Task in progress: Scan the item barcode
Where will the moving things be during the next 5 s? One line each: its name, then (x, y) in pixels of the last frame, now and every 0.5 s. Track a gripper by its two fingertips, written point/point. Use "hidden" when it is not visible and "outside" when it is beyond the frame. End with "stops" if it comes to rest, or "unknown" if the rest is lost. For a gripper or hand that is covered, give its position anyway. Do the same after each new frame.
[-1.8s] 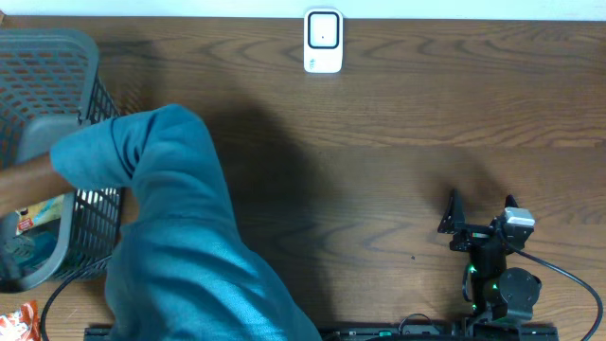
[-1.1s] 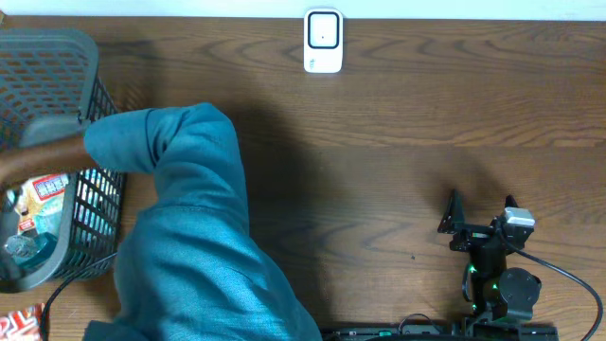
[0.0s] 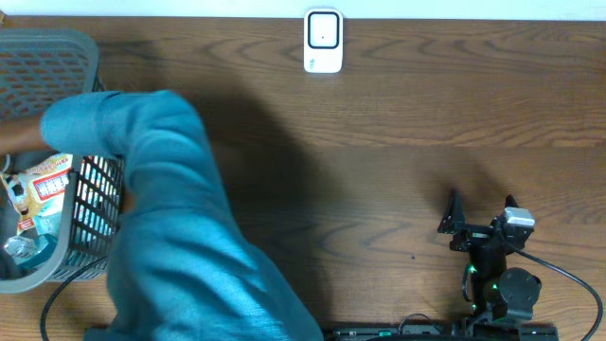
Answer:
gray plastic basket: (53, 157) (54, 157) (58, 158) (66, 159) stops
light teal wipes packet: (53, 218) (54, 216) (58, 216) (66, 221) (66, 221) (66, 221) (66, 221) (66, 221) (66, 221) (66, 221) hidden
yellow snack bag: (49, 189) (53, 187) (61, 186) (72, 186) stops
small orange box: hidden hidden (51, 133) (72, 130) stops
robot's left gripper: (167, 194)/(216, 194) (167, 194)/(216, 194) (167, 194)/(216, 194) (167, 194)/(216, 194) (167, 194)/(216, 194) (167, 194)/(216, 194) (167, 194)/(216, 194) (167, 194)/(216, 194) (171, 193)/(220, 195) (186, 171)/(236, 184) (154, 116)/(215, 122)

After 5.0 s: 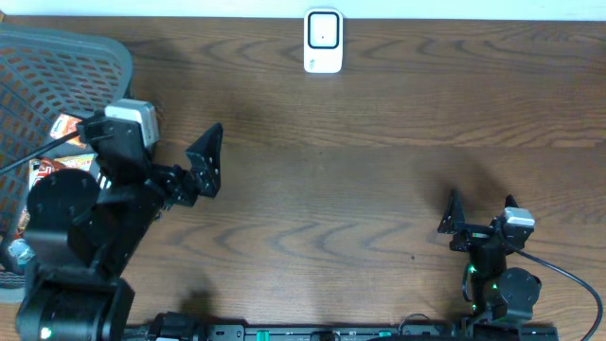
blue mouthwash bottle: (35, 252) (35, 252) (35, 252) (35, 252) (35, 252) (35, 250) (31, 237) (21, 209) (11, 182) (30, 125) (99, 66)
robot's left gripper: (154, 116)/(215, 122) (28, 127)/(91, 88) outside/(2, 134) (15, 245)/outside (35, 255)/(23, 206) (41, 273)/(27, 228) (48, 277)/(36, 233) (39, 269)/(36, 249) outside outside (83, 78)/(85, 56)

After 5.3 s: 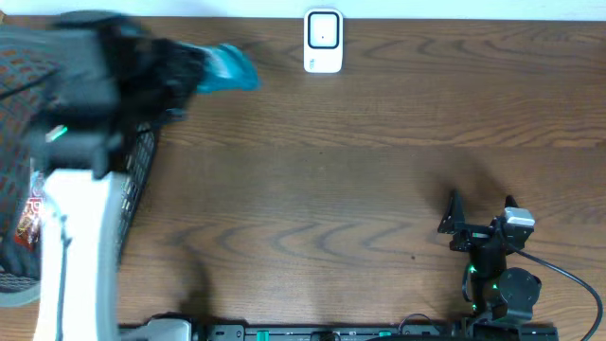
blue mouthwash bottle: (216, 68) (291, 135) (290, 150) stops
red Top candy bar: (38, 204) (38, 204) (38, 204) (38, 204) (38, 204) (38, 204) (38, 204) (38, 205) (35, 211) (13, 159) (99, 158)
robot's left gripper: (201, 76)/(212, 59) (274, 128)/(289, 117) (277, 142)/(295, 134) (264, 143)/(306, 126) (139, 64)/(193, 31) outside (28, 219)/(15, 171) (49, 228)/(40, 187) (45, 223)/(42, 209) (0, 193)/outside (44, 113)/(44, 110)

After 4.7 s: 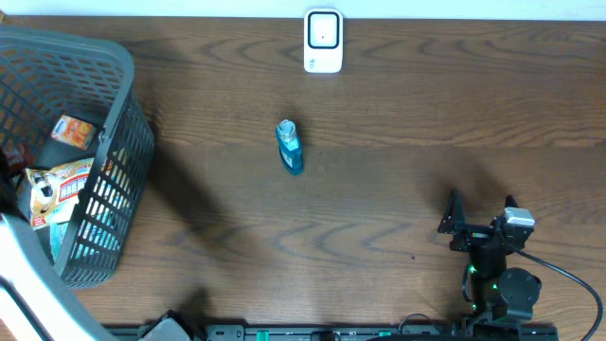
red Top candy bar: (13, 159) (156, 157) (299, 155) (353, 173) (349, 187) stops
robot's left gripper: outside (141, 90)/(142, 88) (350, 119)/(352, 119) (354, 170)/(365, 174) (341, 140)/(376, 156) (85, 76)/(149, 54) outside/(12, 149) (63, 234)/(71, 187) (84, 257)/(87, 212) (87, 261)/(88, 217) (90, 252)/(91, 236)

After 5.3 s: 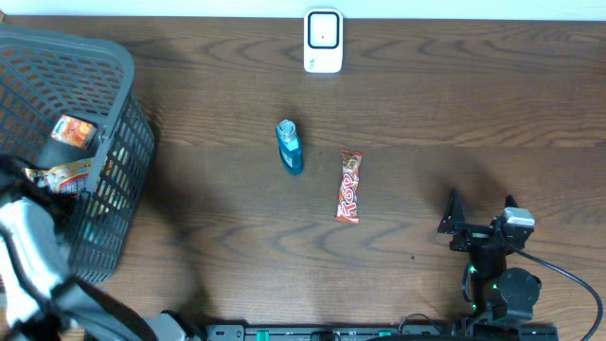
light teal wipes packet: (64, 231) (36, 127) (198, 117) (369, 140) (380, 195) stops
yellow snack bag: (69, 191) (69, 191) (69, 191) (69, 191) (69, 191) (69, 191) (69, 191) (69, 191) (69, 191) (69, 191) (48, 131)
robot's left gripper: (66, 236)/(67, 219) (4, 135)/(4, 116) (220, 100)/(232, 91) (367, 149)/(383, 151) (362, 177)/(393, 185) (324, 72)/(373, 82) (38, 106)/(70, 62) (32, 185)/(40, 135) (77, 202)/(86, 161) (88, 191)/(89, 189) (11, 128)/(11, 125)

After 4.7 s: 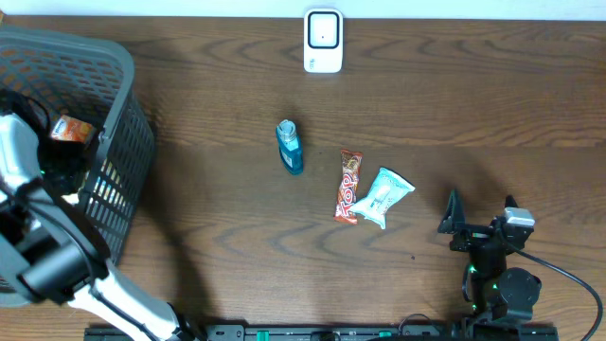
red Top candy bar: (348, 188) (348, 188) (348, 188) (348, 188) (348, 188) (350, 189) (358, 195) (363, 197) stops
light teal wipes packet: (383, 197) (383, 197) (383, 197) (383, 197) (383, 197) (383, 197) (387, 203) (390, 207) stops
yellow snack bag: (68, 188) (34, 93) (193, 86) (352, 80) (345, 110) (340, 124) (352, 136) (362, 139) stops
robot's left gripper: (83, 186)/(84, 183) (1, 91)/(2, 87) (248, 18)/(251, 16) (347, 89)/(350, 90) (339, 120)/(342, 121) (334, 130)/(337, 131) (362, 145)/(365, 146) (333, 124)/(368, 135) (281, 20)/(337, 31) (1, 82)/(49, 43) (33, 137)/(37, 91)

